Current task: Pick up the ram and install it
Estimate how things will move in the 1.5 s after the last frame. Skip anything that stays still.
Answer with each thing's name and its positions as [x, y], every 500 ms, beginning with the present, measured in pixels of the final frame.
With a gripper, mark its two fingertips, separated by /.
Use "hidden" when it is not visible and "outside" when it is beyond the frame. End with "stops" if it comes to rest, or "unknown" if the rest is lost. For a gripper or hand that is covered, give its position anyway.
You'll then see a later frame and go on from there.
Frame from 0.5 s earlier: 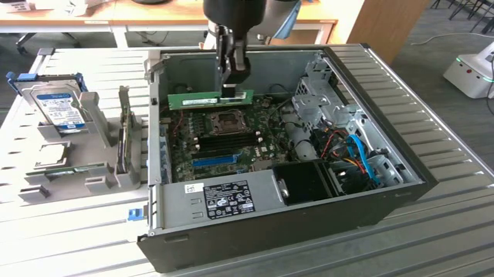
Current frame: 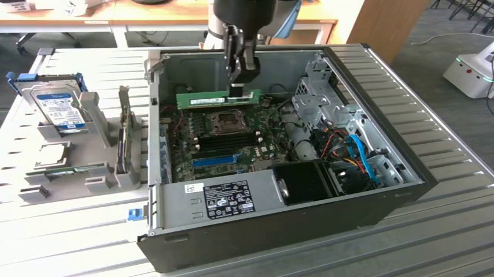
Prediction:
green RAM stick: [218, 99] [226, 98] [231, 98] [231, 98]
robot gripper: [236, 96]/[235, 92] [244, 96]/[243, 92] [249, 95]/[248, 92] [249, 95]/[248, 92]

